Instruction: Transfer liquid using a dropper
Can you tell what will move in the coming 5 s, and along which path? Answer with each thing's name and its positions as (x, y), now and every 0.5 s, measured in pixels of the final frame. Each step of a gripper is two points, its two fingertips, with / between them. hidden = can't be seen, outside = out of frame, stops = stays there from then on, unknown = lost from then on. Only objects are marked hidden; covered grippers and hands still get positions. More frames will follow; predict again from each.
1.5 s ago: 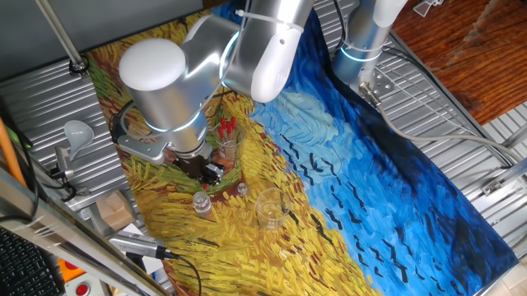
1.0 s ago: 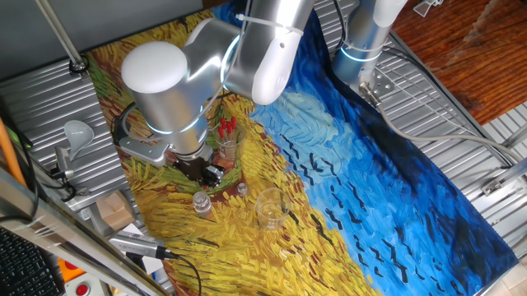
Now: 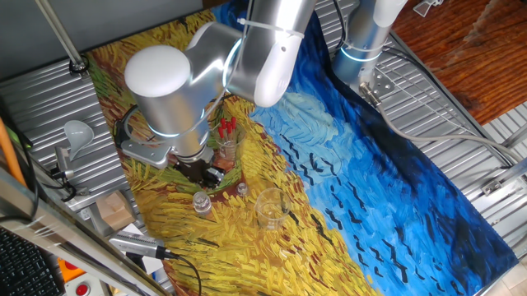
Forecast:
glass dropper with red bulb: (204, 192) (204, 193) (204, 192) (204, 190) (205, 187) (205, 185) (207, 181) (209, 177) (213, 174) (217, 171) (221, 169)
gripper: (210, 188)/(204, 186) (208, 188)/(206, 187) (208, 187)/(205, 186) (207, 182)/(205, 182) (209, 180)/(206, 179) (210, 177)/(208, 176) (210, 173)/(208, 172) (213, 170)/(210, 169) (214, 166)/(211, 165) (218, 163)/(216, 162) (225, 159)/(223, 158)

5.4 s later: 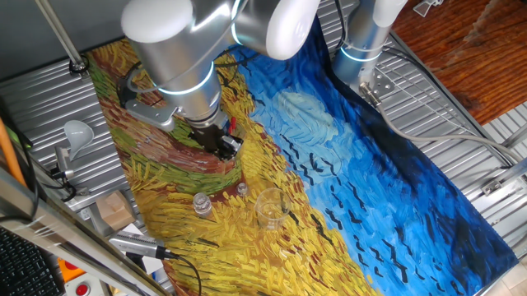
glass dropper with red bulb: (224, 167) (225, 166) (224, 166) (227, 165) (228, 165) (229, 165) (236, 166) (247, 169) (256, 172) (257, 173) (267, 179)
gripper: (226, 159)/(224, 158) (227, 158)/(224, 157) (226, 159)/(224, 158) (229, 158)/(227, 157) (229, 158)/(226, 157) (229, 158)/(226, 157) (238, 160)/(236, 159) (253, 162)/(251, 161) (255, 162)/(252, 161) (258, 163)/(255, 163) (268, 170)/(266, 169)

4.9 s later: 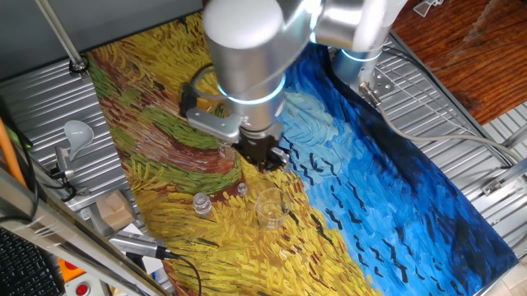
glass dropper with red bulb: (266, 178) (269, 179) (273, 180) (276, 181) (278, 186) (278, 192) (280, 194) (279, 193) (279, 196) (279, 199) (278, 201)
gripper: (266, 170)/(264, 169) (276, 170)/(273, 169) (277, 169)/(274, 168) (277, 170)/(275, 169) (281, 178)/(279, 177) (281, 184)/(279, 182) (283, 188)/(281, 187) (284, 187)/(281, 186) (284, 192)/(281, 191) stops

